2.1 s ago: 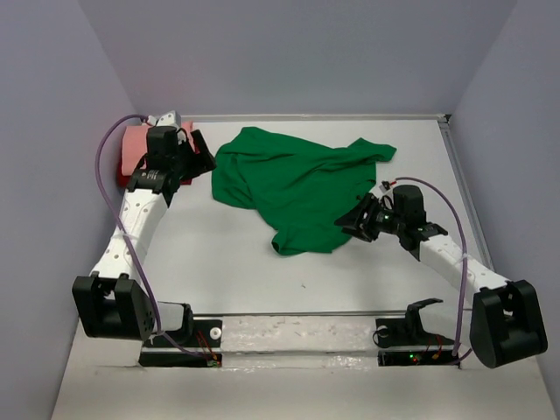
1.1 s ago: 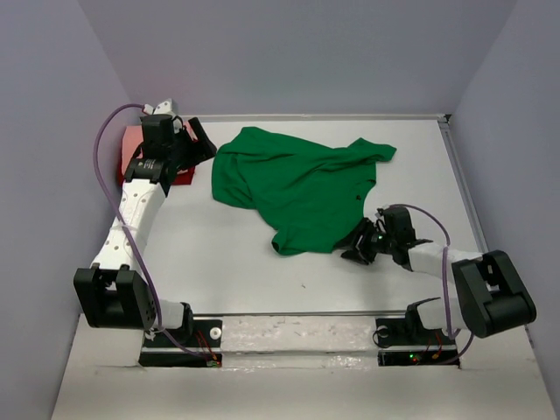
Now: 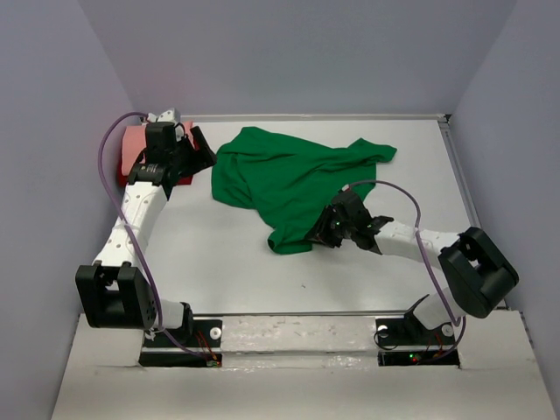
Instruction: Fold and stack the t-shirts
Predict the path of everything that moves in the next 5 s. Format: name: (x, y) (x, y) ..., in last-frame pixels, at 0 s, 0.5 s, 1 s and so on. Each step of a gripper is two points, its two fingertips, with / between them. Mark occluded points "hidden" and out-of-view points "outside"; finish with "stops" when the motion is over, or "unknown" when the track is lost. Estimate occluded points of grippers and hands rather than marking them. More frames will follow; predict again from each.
robot's left gripper: (192, 167)/(215, 157) (193, 167)/(215, 157) (193, 167)/(216, 157) (194, 169)/(217, 160) (194, 169)/(218, 160) (195, 169)/(219, 160) (196, 169)/(219, 160) (195, 169)/(219, 160) (206, 170)/(230, 163) stops
robot's right gripper: (306, 236)/(310, 238) (308, 211)/(313, 213) (312, 206)/(319, 208) (327, 251)/(335, 255) (324, 245)/(332, 250) (320, 233)/(323, 235) (331, 172)/(331, 172) (322, 211)/(330, 213) (331, 253)/(335, 255) (305, 245)/(312, 248) (300, 254)/(308, 257)

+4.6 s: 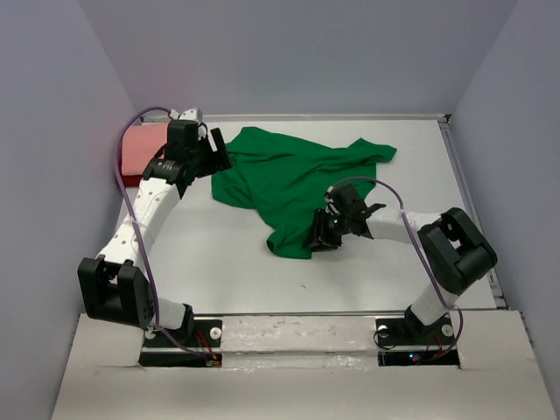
green t-shirt: (298, 184) (298, 184) (298, 185) (298, 185) (298, 185) (298, 184) (299, 183) (300, 177) (299, 171) (304, 171) (306, 174)
robot's left gripper: (206, 167)/(231, 160) (206, 167)/(231, 160) (205, 167)/(231, 160) (205, 169)/(230, 161) (204, 169)/(230, 161) (206, 169)/(231, 161) (206, 170)/(230, 163) (217, 199)/(234, 195) (214, 198)/(234, 193) (216, 190)/(236, 185) (238, 192)/(252, 189)
robot's right gripper: (303, 247)/(310, 249) (303, 256)/(311, 259) (305, 261)/(313, 264) (297, 255)/(303, 257) (304, 250)/(312, 253) (303, 248)/(311, 251) (310, 253)/(310, 253) (323, 190)/(323, 190) (350, 165)/(350, 165) (385, 124)/(385, 124) (374, 139)/(374, 139)

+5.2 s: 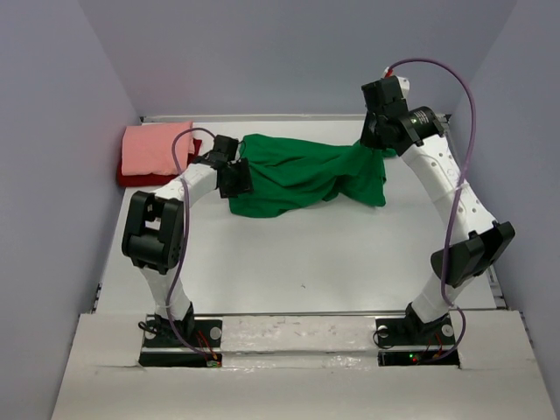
green t-shirt: (306, 174) (306, 174) (306, 174) (305, 166) (304, 151) (303, 156) (303, 178) (304, 186) (298, 184) (295, 189) (308, 171)
robot's left gripper: (238, 195)/(252, 192) (229, 203)/(243, 198) (227, 202)/(240, 198) (236, 199)/(236, 199) (223, 147)/(223, 147) (166, 101)/(166, 101) (158, 85)/(158, 85) (157, 107)/(157, 107) (131, 128)/(131, 128) (162, 115)/(162, 115) (139, 132)/(139, 132)
robot's right gripper: (374, 138)/(374, 138) (376, 138)/(376, 138) (378, 139)/(378, 139) (378, 139)/(378, 139) (394, 134)/(394, 134) (445, 90)/(445, 90) (476, 72)/(476, 72) (481, 92)/(481, 92) (514, 112)/(514, 112) (464, 97)/(464, 97) (494, 123)/(494, 123)

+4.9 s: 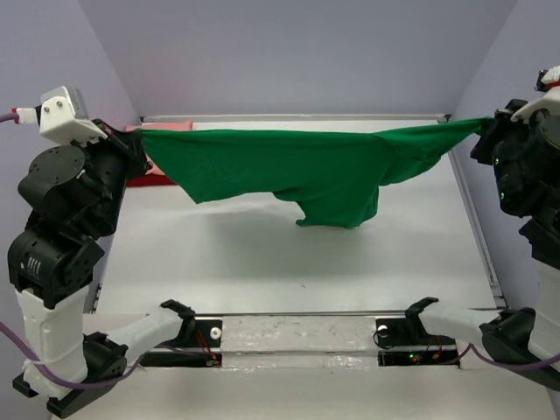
green t-shirt: (310, 167) (294, 198) (301, 171) (304, 178) (306, 186) (311, 179) (307, 188) (296, 189) (289, 155) (297, 142) (289, 181)
robot's left gripper: (142, 128)/(142, 128) (145, 129)/(145, 129) (198, 94)/(198, 94) (130, 131)/(130, 131) (167, 127)/(167, 127) (166, 127)/(166, 127) (156, 141)/(156, 141) (198, 108)/(198, 108) (194, 89)/(194, 89) (202, 79)/(202, 79) (154, 122)/(154, 122)
robot's right gripper: (493, 117)/(493, 117) (479, 124)/(479, 124) (418, 87)/(418, 87) (516, 128)/(516, 128) (459, 110)/(459, 110) (467, 107)/(467, 107) (494, 121)/(494, 121) (424, 84)/(424, 84) (411, 91)/(411, 91) (413, 83)/(413, 83) (453, 100)/(453, 100)

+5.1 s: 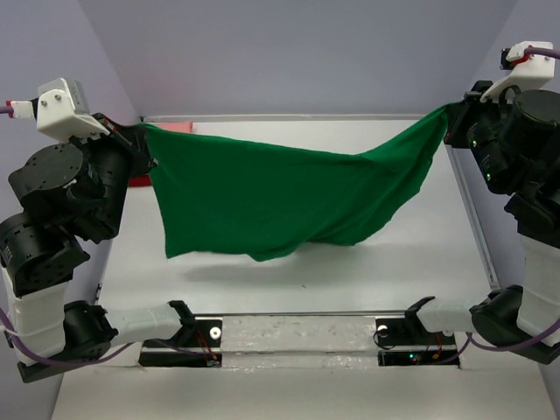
green t-shirt: (287, 191) (294, 179) (294, 170) (289, 177) (318, 141) (338, 155) (324, 149) (310, 143) (298, 158) (295, 166) (294, 171)
robot's left gripper: (150, 122)/(150, 122) (187, 65)/(187, 65) (176, 72)/(176, 72) (164, 80)/(164, 80) (172, 74)/(172, 74) (171, 69)/(171, 69) (176, 70)/(176, 70) (172, 84)/(172, 84) (193, 60)/(193, 60) (151, 89)/(151, 89) (161, 71)/(161, 71)
robot's right gripper: (455, 101)/(455, 101) (427, 48)/(427, 48) (487, 50)/(487, 50) (433, 82)/(433, 82) (486, 42)/(486, 42) (516, 46)/(516, 46) (435, 69)/(435, 69) (460, 66)/(460, 66) (421, 51)/(421, 51) (457, 76)/(457, 76) (454, 66)/(454, 66)

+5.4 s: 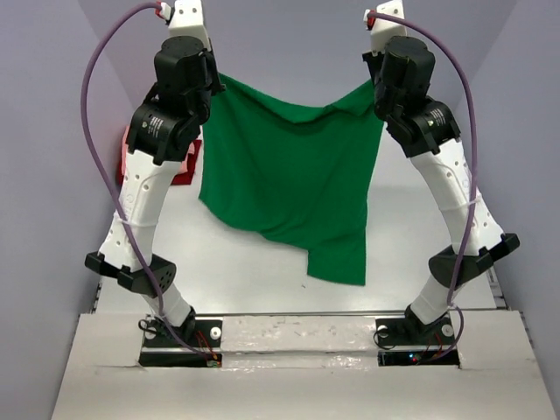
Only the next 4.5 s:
green t-shirt: (293, 175) (290, 175) (289, 169) (297, 142) (302, 129) (304, 157) (305, 183) (306, 196) (306, 208) (305, 205)
robot's left gripper: (205, 64)/(205, 64) (152, 85)/(152, 85) (164, 73)/(164, 73) (205, 59)/(205, 59) (192, 49)/(192, 49) (215, 173)/(215, 173) (214, 189)/(214, 189) (208, 215)/(208, 215) (209, 231)/(209, 231) (214, 217)/(214, 217)
robot's right gripper: (398, 57)/(398, 57) (424, 74)/(424, 74) (442, 65)/(442, 65) (393, 54)/(393, 54) (424, 39)/(424, 39) (377, 166)/(377, 166) (393, 190)/(393, 190) (398, 227)/(398, 227) (402, 235)/(402, 235) (389, 219)/(389, 219)

